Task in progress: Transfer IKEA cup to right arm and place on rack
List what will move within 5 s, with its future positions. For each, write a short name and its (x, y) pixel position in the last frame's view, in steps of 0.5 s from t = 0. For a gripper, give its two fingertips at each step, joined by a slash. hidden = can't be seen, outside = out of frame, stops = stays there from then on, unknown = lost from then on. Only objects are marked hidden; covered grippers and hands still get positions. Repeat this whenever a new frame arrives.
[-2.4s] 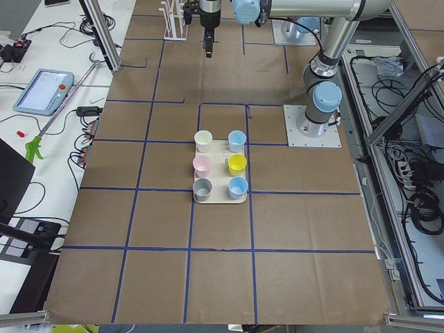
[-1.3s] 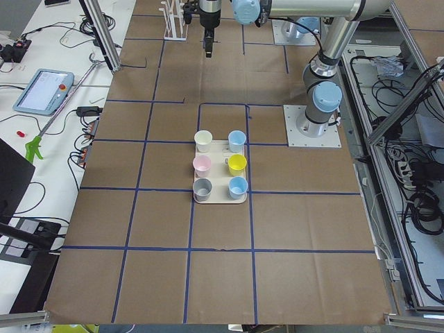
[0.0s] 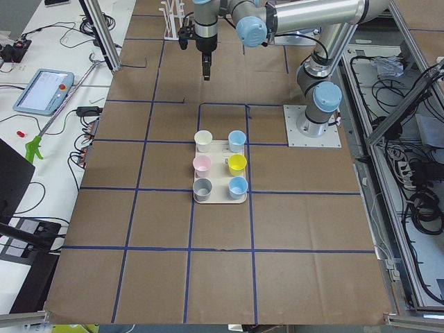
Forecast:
cream white cup: (203, 141) (203, 141) (203, 141) (203, 142) (203, 142) (203, 142) (201, 140) (196, 126) (186, 96) (174, 56) (169, 30)
robot's left gripper: (207, 82)/(207, 67) (200, 113)/(202, 96) (202, 130)/(203, 114) (206, 136)/(207, 121) (204, 141)/(205, 126) (204, 141)/(204, 130) (203, 133)/(203, 132) (197, 117)/(197, 116) (188, 85)/(188, 85) (175, 46)/(176, 45) (172, 15)/(172, 15)
robot's right gripper: outside outside outside outside outside/(190, 4) outside/(194, 4) outside/(197, 6) stops

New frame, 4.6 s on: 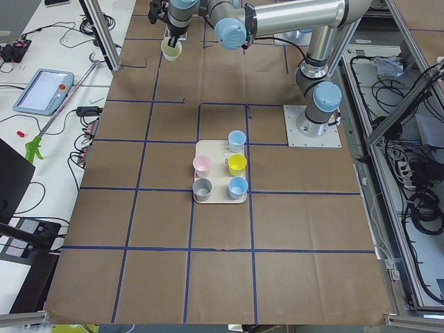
cream white cup: (171, 49) (169, 26) (175, 14) (188, 14) (196, 13) (196, 14) (196, 14) (196, 14) (196, 14) (196, 13) (189, 8)
robot's left gripper: (174, 38)/(174, 38) (173, 13)/(173, 12) (187, 6)/(188, 5) (202, 8)/(202, 8) (204, 9)/(204, 9) (205, 9)/(205, 9) (205, 9)/(205, 9) (204, 9)/(205, 8) (204, 8)/(204, 8) (197, 16)/(206, 4) (190, 25)/(200, 8)
robot's right gripper: outside/(197, 7) outside/(198, 8) outside/(203, 5) outside/(205, 8) outside/(206, 14) (194, 4)/(204, 20) (190, 7)/(201, 22) (190, 9)/(199, 23) (190, 10)/(198, 22) (189, 9)/(197, 21) (181, 1)/(189, 13)

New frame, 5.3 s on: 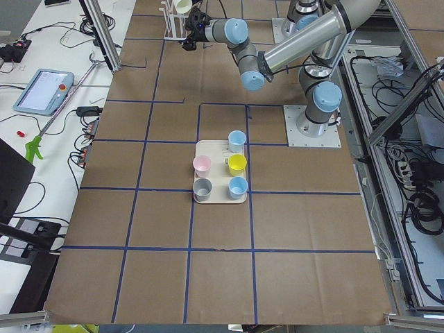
cream white cup: (182, 4) hidden hidden hidden (157, 0) (159, 2) (161, 5) (162, 8) (163, 13) stops
robot's left gripper: (182, 39)/(190, 20) (176, 63)/(176, 45) (194, 59)/(192, 44) (201, 52)/(203, 37) (208, 61)/(210, 47) (222, 83)/(223, 69) (240, 109)/(240, 92) (239, 126)/(239, 109) (238, 136)/(238, 120) (239, 141)/(239, 125) (241, 143)/(241, 131)
robot's right gripper: outside/(181, 7) outside outside outside outside (153, 0)/outside (156, 6)/outside (157, 7)/outside (156, 2)/outside outside outside

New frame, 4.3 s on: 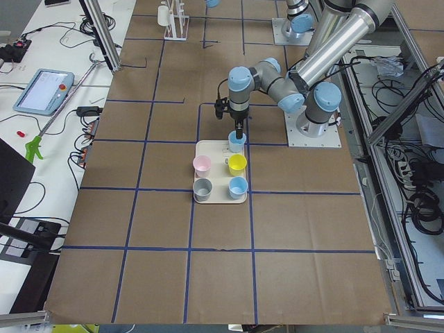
light blue cup: (237, 142) (238, 143) (239, 145) (222, 134) (202, 120) (177, 88) (172, 46) (174, 25) (185, 24) (188, 22) (191, 20)
robot's left gripper: (239, 139)/(239, 123) (240, 142)/(240, 128) (241, 141)/(241, 136) (230, 135)/(230, 134) (206, 113)/(206, 113) (172, 70)/(172, 70) (168, 29)/(169, 28) (187, 21)/(187, 20) (198, 23)/(198, 23) (201, 19)/(201, 19) (200, 19)/(201, 18)
robot's right gripper: outside outside outside outside outside outside/(189, 2) outside/(189, 3) outside/(192, 5) outside/(196, 4) outside/(200, 11) outside/(201, 16)

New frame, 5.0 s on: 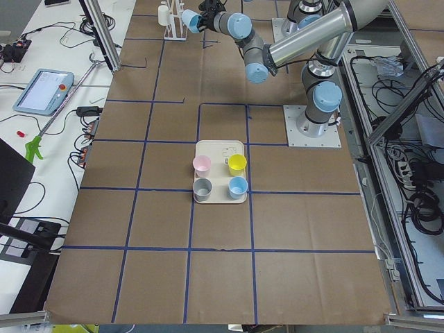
robot's left gripper: (200, 19)/(201, 18) (200, 19)/(201, 18) (200, 18)/(201, 18) (200, 18)/(201, 18) (200, 18)/(201, 18) (200, 18)/(200, 17) (196, 21)/(204, 12) (185, 36)/(196, 19) (177, 56)/(183, 38) (179, 64)/(181, 48) (198, 58)/(200, 44)
robot's right gripper: (193, 0)/(201, 16) (193, 6)/(201, 21) (189, 9)/(198, 24) (186, 12)/(195, 26) (184, 15)/(193, 28) (185, 17)/(192, 28) (184, 17)/(192, 28) (176, 7)/(183, 19) outside outside outside

